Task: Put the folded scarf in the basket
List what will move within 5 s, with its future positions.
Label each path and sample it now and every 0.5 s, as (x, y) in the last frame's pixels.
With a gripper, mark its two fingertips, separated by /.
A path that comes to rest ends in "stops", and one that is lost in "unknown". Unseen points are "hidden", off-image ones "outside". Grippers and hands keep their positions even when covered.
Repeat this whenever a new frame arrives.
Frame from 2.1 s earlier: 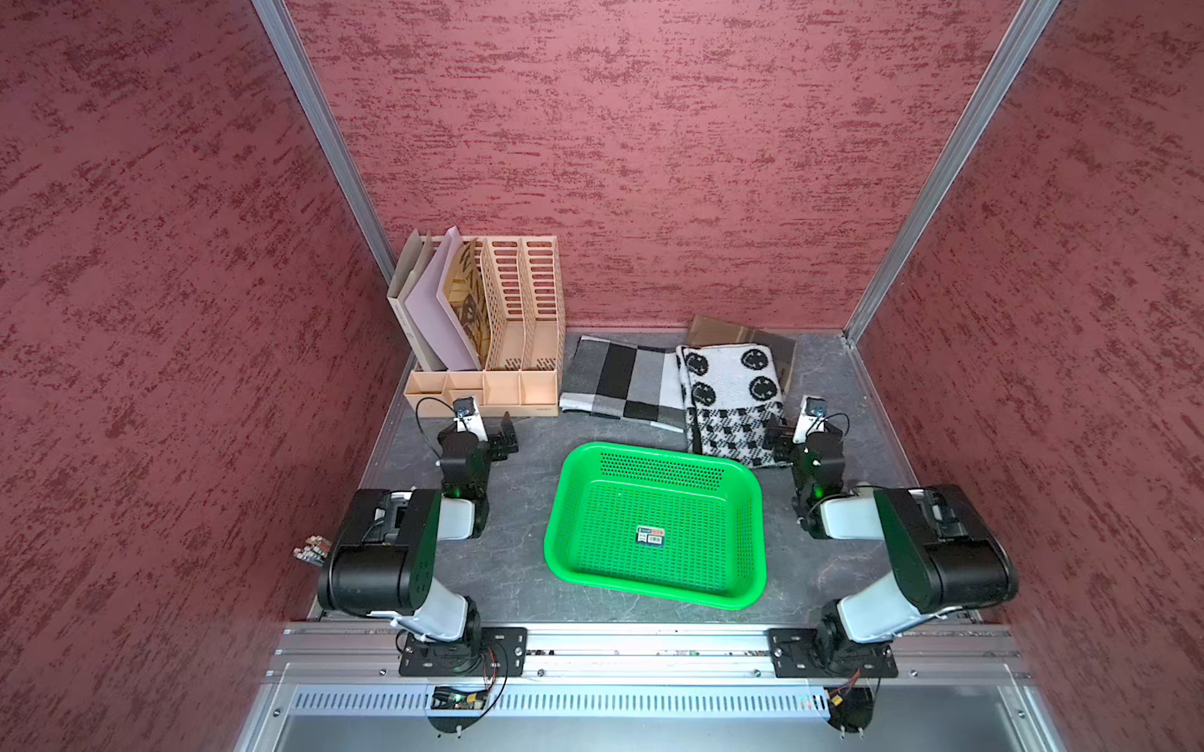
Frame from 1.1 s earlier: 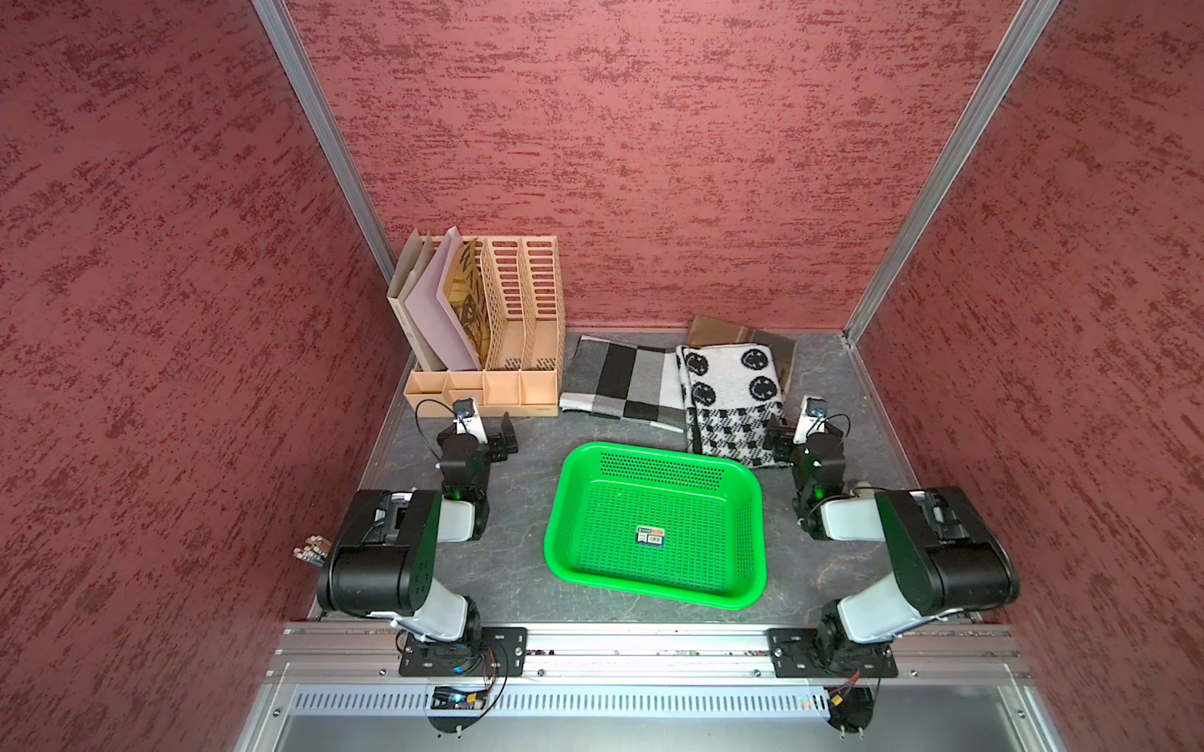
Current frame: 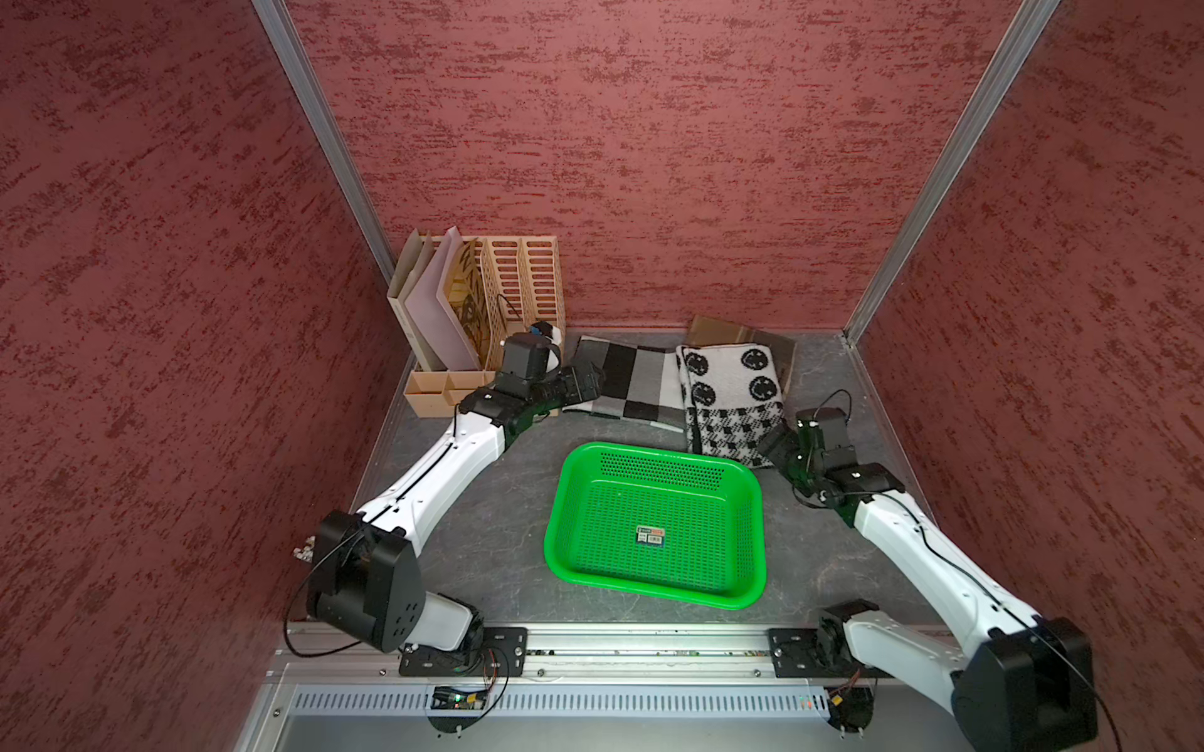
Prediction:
white smiley and houndstooth scarf: (734, 402) (734, 402) (734, 402) (734, 402) (733, 400) (736, 396) (763, 421) (782, 446) (786, 457) stops
robot's left gripper: (565, 385)/(604, 376) (659, 460)/(698, 455) (668, 479)/(707, 466) (602, 478)/(637, 461) (604, 450)/(642, 436) (627, 421)/(665, 410) (666, 383)/(704, 377) (711, 397)/(746, 401) (715, 413)/(746, 419) (727, 416)/(746, 418) (740, 414)/(741, 414)
robot's right gripper: (760, 439)/(788, 465) (736, 441)/(753, 472) (738, 436)/(752, 466) (740, 436)/(749, 459) (748, 438)/(749, 442) (757, 391)/(759, 394) (792, 413)/(795, 417) (819, 471)/(823, 475) stops

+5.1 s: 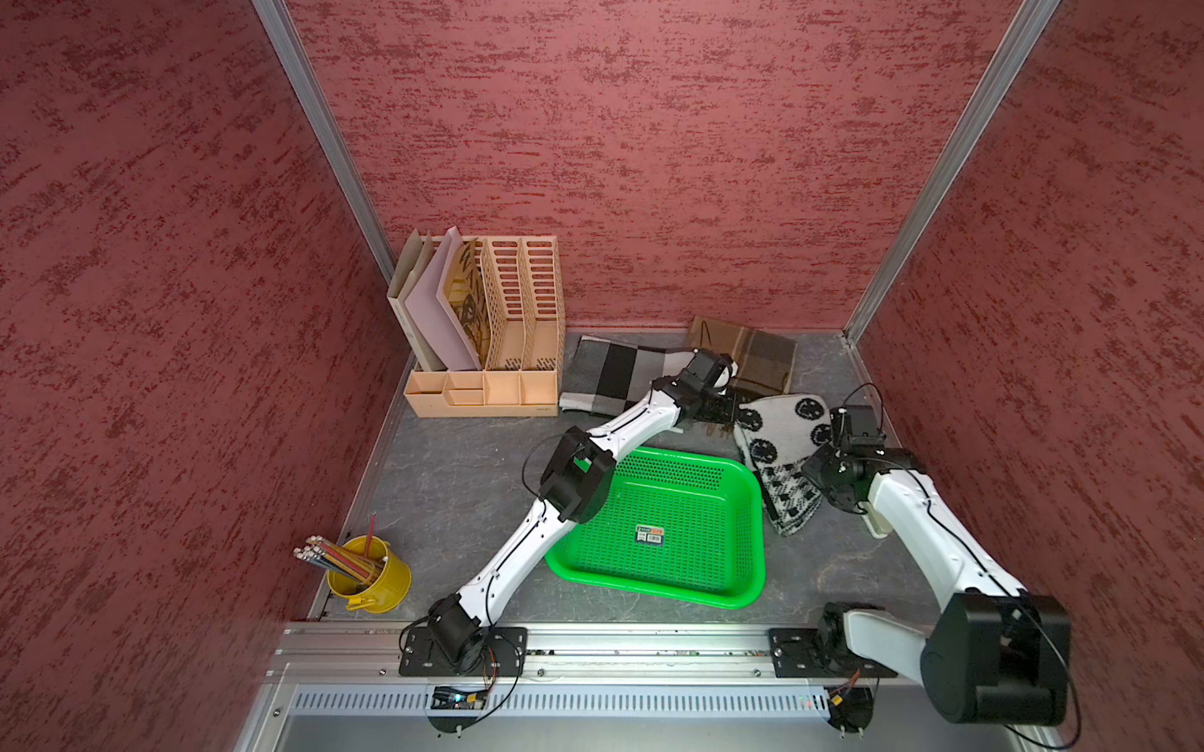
white smiley and houndstooth scarf: (786, 457) (794, 442) (786, 412) (730, 424) (688, 474) (667, 493) (660, 504) (660, 516) (658, 526) stops
robot's left gripper: (740, 414)/(741, 414) (755, 397)/(756, 398) (751, 359)/(752, 359) (669, 395)/(671, 395) (627, 467)/(629, 468) (594, 502)/(595, 502) (587, 523)/(588, 523) (580, 538)/(582, 538) (580, 545)/(581, 545) (576, 553)/(577, 553) (564, 549)/(577, 548)
robot's right gripper: (818, 477)/(821, 481) (826, 450)/(830, 453) (828, 410)/(832, 413) (757, 428)/(762, 429) (722, 480)/(726, 481) (705, 495)/(710, 495) (708, 507)/(712, 508) (712, 516)/(716, 516) (712, 524)/(717, 524) (714, 525)/(719, 526) (719, 507)/(755, 516)

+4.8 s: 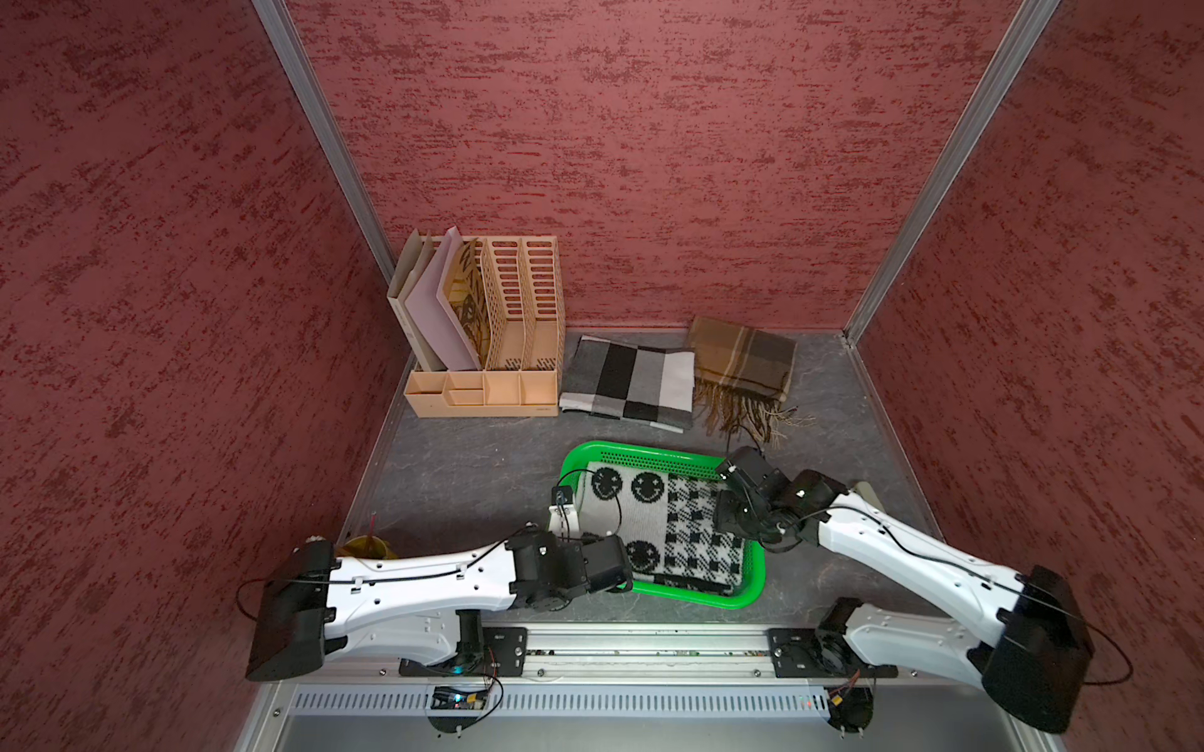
brown plaid fringed scarf: (741, 372) (741, 372) (741, 372) (741, 372) (741, 372) (741, 372) (741, 372) (748, 383) (770, 424) (782, 438) (785, 442)
robot's left gripper: (573, 550)/(575, 550) (555, 533)/(585, 530) (552, 463)/(576, 454) (551, 423)/(577, 411) (561, 411)/(588, 398) (567, 409)/(593, 396) (571, 408)/(596, 396) (589, 401)/(614, 391) (650, 390)/(679, 386) (709, 399)/(737, 401) (718, 406)/(745, 409)
robot's right gripper: (715, 518)/(744, 524) (740, 496)/(765, 502) (741, 435)/(759, 442) (733, 392)/(754, 404) (686, 397)/(711, 412) (772, 362)/(796, 385) (766, 380)/(784, 398) (780, 407)/(781, 408) (807, 459)/(808, 460) (816, 455)/(840, 476) (812, 401)/(832, 416)

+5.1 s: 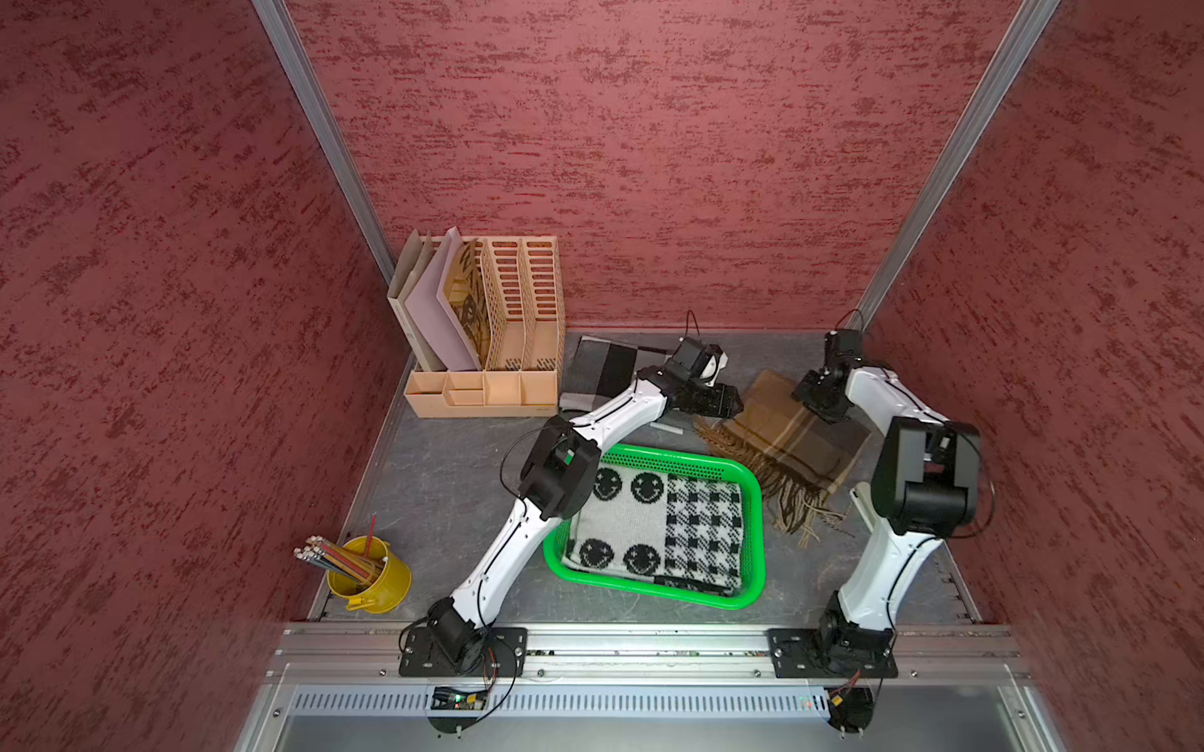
brown plaid fringed scarf: (785, 442) (779, 453) (779, 455) (781, 455) (779, 455) (772, 450) (758, 436) (759, 436) (761, 425) (748, 388) (699, 389)
robot's left gripper: (716, 405)/(742, 407) (695, 397)/(721, 398) (706, 406)/(733, 408) (715, 429)/(743, 431) (722, 425)/(748, 427) (732, 428)/(733, 428) (712, 417)/(714, 417) (715, 417)/(716, 417) (727, 408)/(728, 408) (715, 347)/(717, 346) (650, 364)/(652, 364)
robot's right gripper: (798, 398)/(818, 412) (739, 427)/(759, 432) (767, 406)/(800, 421) (827, 436)/(854, 466) (805, 441)/(830, 467) (799, 438)/(823, 463) (805, 427)/(831, 453) (796, 431)/(804, 439) (804, 414)/(805, 415) (800, 374)/(801, 375) (738, 371)/(739, 372)

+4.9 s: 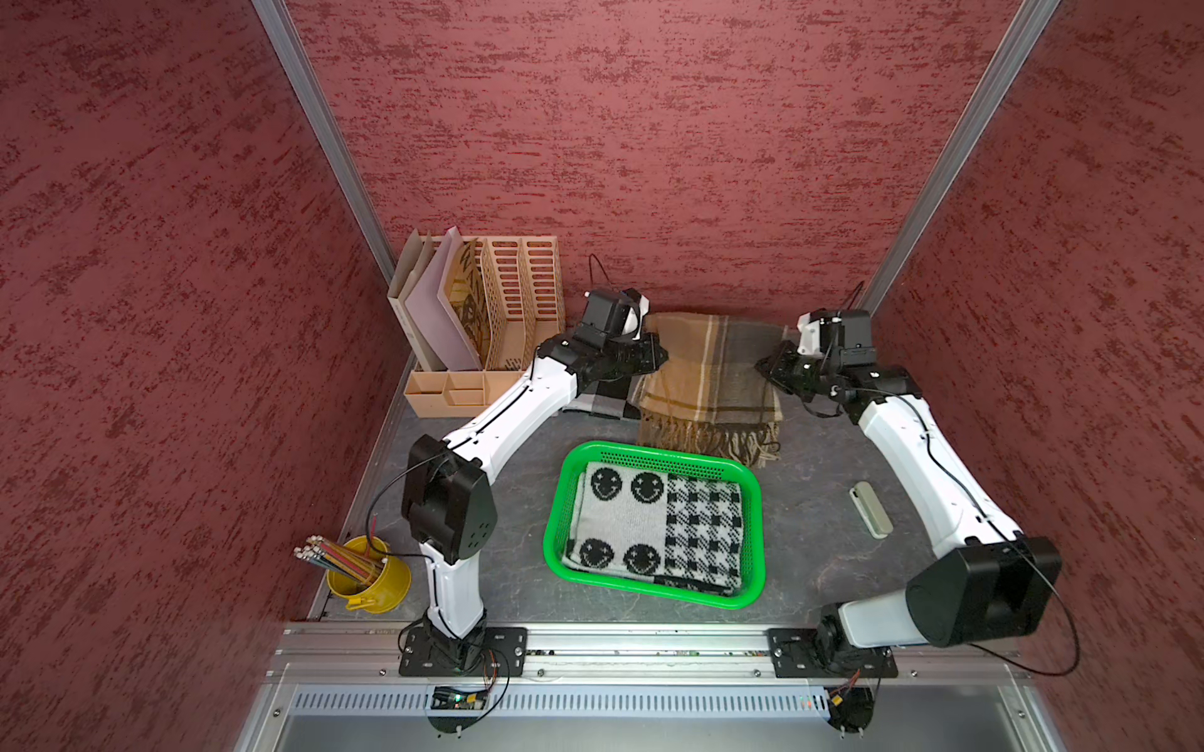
brown plaid fringed scarf: (709, 384) (672, 405) (664, 446) (661, 481) (657, 498) (657, 508) stops
robot's left gripper: (665, 356)/(666, 356) (630, 383)/(632, 383) (617, 423)/(619, 423) (612, 460)/(614, 460) (608, 477)/(610, 477) (607, 488)/(609, 488) (606, 498)/(608, 497) (602, 502)/(604, 502) (586, 503)/(600, 503) (588, 508)/(588, 508) (575, 483)/(595, 481)
robot's right gripper: (758, 365)/(759, 366) (708, 393)/(709, 394) (706, 435)/(708, 435) (704, 470)/(705, 470) (708, 489)/(710, 489) (712, 504)/(714, 504) (710, 515)/(712, 516) (708, 516)/(710, 517) (717, 517)/(737, 523) (718, 522)/(738, 527) (709, 478)/(740, 487)

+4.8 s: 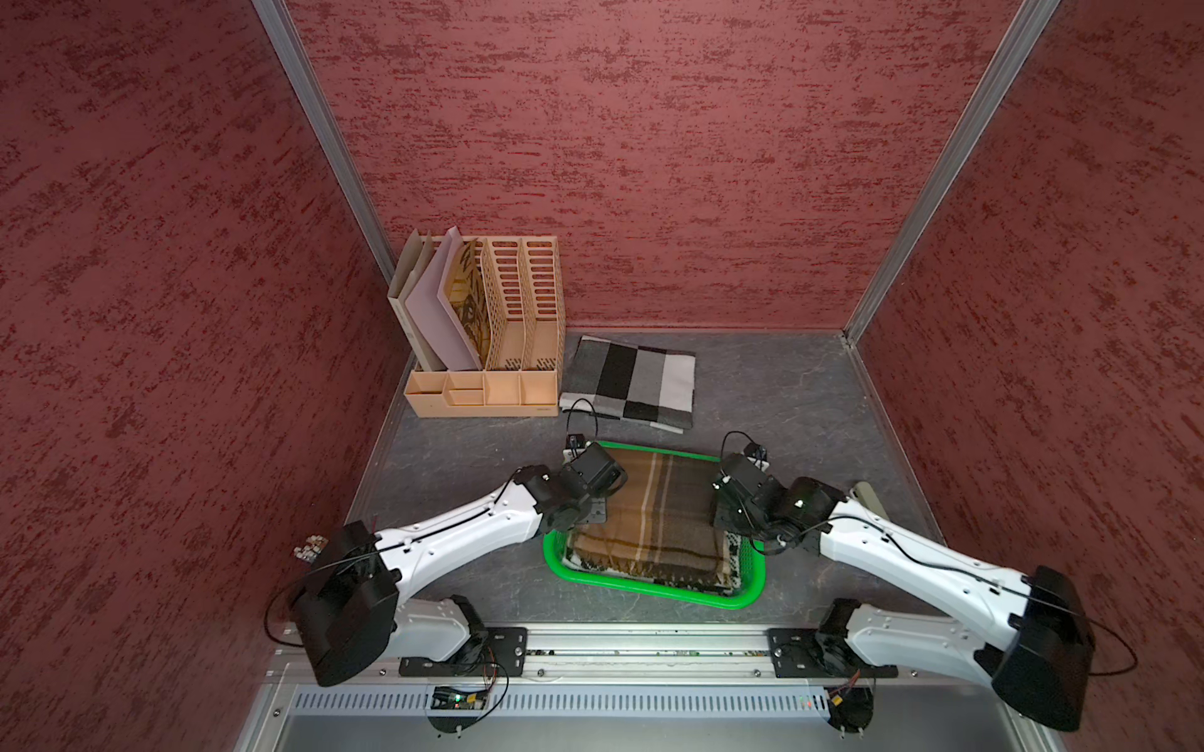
black, grey and white checked scarf: (628, 384) (628, 384) (628, 384) (628, 384) (628, 384) (631, 385) (643, 391) (655, 397) (664, 402) stops
robot's left gripper: (581, 503)/(590, 502) (565, 438)/(583, 432) (572, 407)/(590, 401) (576, 405)/(593, 399) (568, 397)/(585, 391) (559, 392)/(576, 386) (562, 394)/(581, 387) (583, 390)/(607, 382) (596, 399)/(619, 391) stops
robot's right gripper: (711, 508)/(740, 516) (707, 419)/(735, 431) (692, 388)/(712, 399) (679, 386)/(696, 394) (678, 386)/(698, 389) (627, 390)/(646, 391) (655, 418)/(675, 416) (664, 406)/(691, 405) (716, 391)/(742, 402) (705, 398)/(728, 409) (701, 398)/(724, 409)

